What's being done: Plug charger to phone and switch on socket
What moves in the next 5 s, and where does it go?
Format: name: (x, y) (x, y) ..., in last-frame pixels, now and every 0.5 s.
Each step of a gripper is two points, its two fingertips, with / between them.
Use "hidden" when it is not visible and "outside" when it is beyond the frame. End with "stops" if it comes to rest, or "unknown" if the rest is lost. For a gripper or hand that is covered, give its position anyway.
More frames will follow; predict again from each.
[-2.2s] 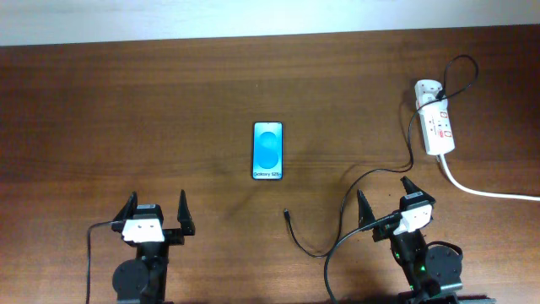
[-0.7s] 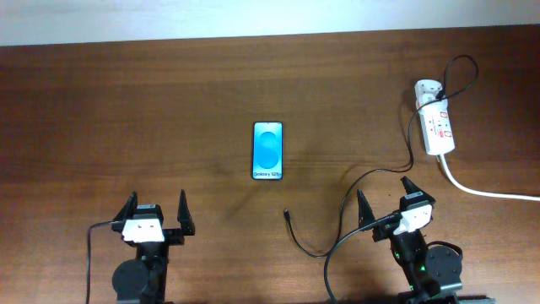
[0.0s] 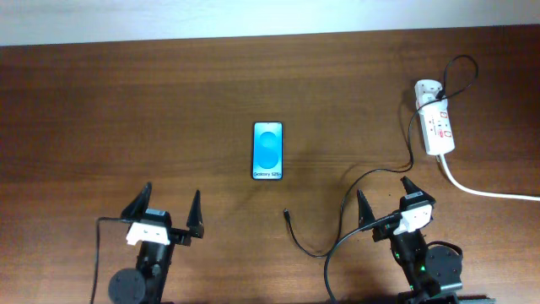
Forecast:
robot's left gripper: (152, 186)/(196, 193) (127, 154)/(183, 166) (173, 120)/(216, 131) (189, 135)/(231, 139) (193, 127)/(235, 129) (192, 132)/(234, 130) (189, 133)/(231, 130) (188, 130)/(229, 126) (193, 139)/(232, 137) (213, 137)/(250, 131) (225, 137)/(264, 131)

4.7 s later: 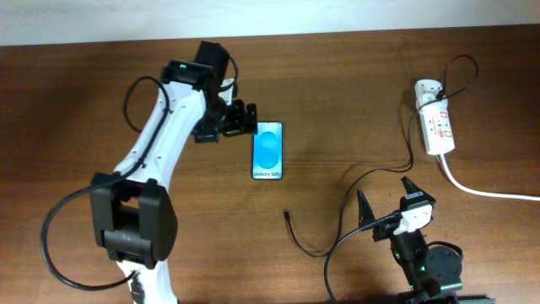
robot's left gripper: (219, 139)/(256, 132) (225, 138)/(264, 132) (228, 145)/(266, 140) (238, 141)/(276, 137) (237, 134)/(275, 130) (244, 139)/(281, 135) (248, 144)/(283, 142) (251, 146)/(286, 145) stops

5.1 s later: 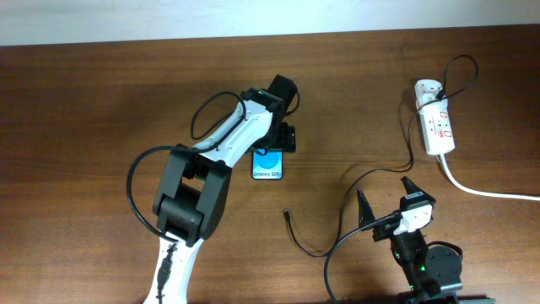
blue Galaxy smartphone: (267, 150) (267, 150) (267, 150) (264, 152) (266, 142) (269, 117) (249, 100) stops
robot's left gripper: (251, 149)/(285, 149) (253, 149)/(283, 149) (254, 149)/(282, 149) (251, 150)/(279, 150) (251, 139)/(282, 136) (269, 124)/(281, 101) (249, 109)/(251, 78) stops

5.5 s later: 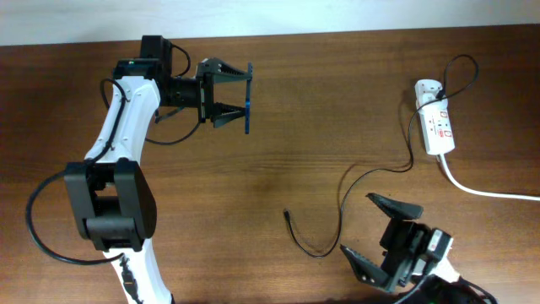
robot's right gripper: (345, 243)/(372, 193) (302, 138)/(309, 107) (236, 115)/(280, 103) (236, 110)/(267, 110) (240, 105)/(265, 105) (242, 105)/(258, 105) (246, 105)/(254, 105) (249, 105)/(252, 105) (264, 93)/(265, 95) (260, 93)/(261, 95) (254, 99)/(255, 105)

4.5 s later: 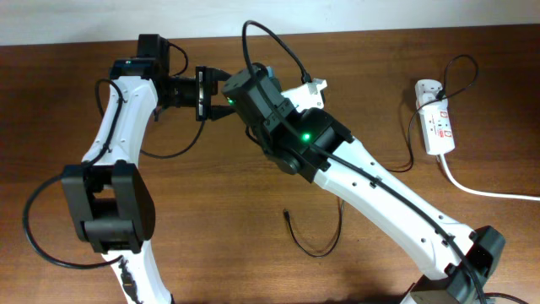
blue Galaxy smartphone: (256, 96) hidden hidden hidden (235, 92) (218, 88) (207, 86) (207, 87) (208, 83) (213, 66) (215, 60)
black charger cable: (386, 170) (386, 170) (386, 170) (386, 170) (386, 170) (386, 170) (386, 170) (386, 170) (383, 168) (372, 152) (359, 133)
robot's left gripper: (248, 106)/(249, 81) (249, 99)/(249, 85) (249, 93)/(249, 91) (247, 93)/(247, 92) (228, 99)/(229, 98) (202, 84)/(202, 83) (203, 85)/(203, 84) (203, 85)/(203, 84) (203, 85)/(203, 84) (211, 65)/(211, 65) (213, 59)/(212, 58)
robot's right gripper: (260, 93)/(261, 95) (254, 99)/(255, 105) (250, 94)/(251, 100) (250, 79)/(280, 116) (297, 164)/(341, 170) (286, 213)/(303, 215) (288, 223)/(296, 223) (287, 223)/(292, 223) (289, 224)/(289, 224) (249, 159)/(250, 159) (227, 133)/(227, 133)

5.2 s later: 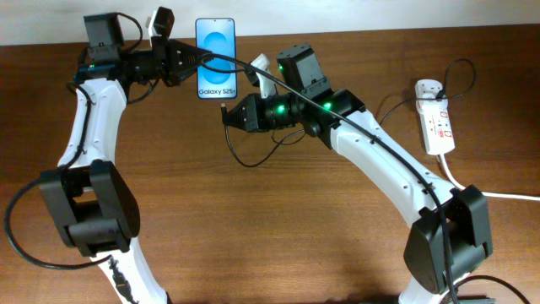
blue Galaxy smartphone: (216, 58) (215, 56) (215, 54) (214, 53) (215, 53) (214, 53) (216, 53) (217, 73) (235, 109) (269, 140) (283, 138)
black charger cable: (354, 125) (353, 124) (352, 123) (352, 122) (352, 122) (352, 122) (353, 122) (354, 124) (359, 134) (369, 151) (374, 160)
robot's left gripper: (212, 56)/(212, 56) (211, 53)/(211, 53) (211, 51)/(211, 51) (211, 52)/(211, 51) (211, 52)/(211, 51) (211, 52)/(210, 51) (213, 51)/(213, 51) (213, 51)/(213, 51) (225, 108)/(226, 107) (269, 148)/(269, 148) (278, 137)/(278, 137)
robot's right gripper: (225, 121)/(225, 121) (219, 114)/(220, 114) (218, 112)/(218, 112) (218, 111)/(218, 111) (219, 110)/(219, 110) (217, 107)/(218, 107) (219, 107)/(219, 107) (221, 112)/(248, 121) (294, 126)/(333, 132) (328, 133)/(370, 140) (325, 132)/(366, 139)

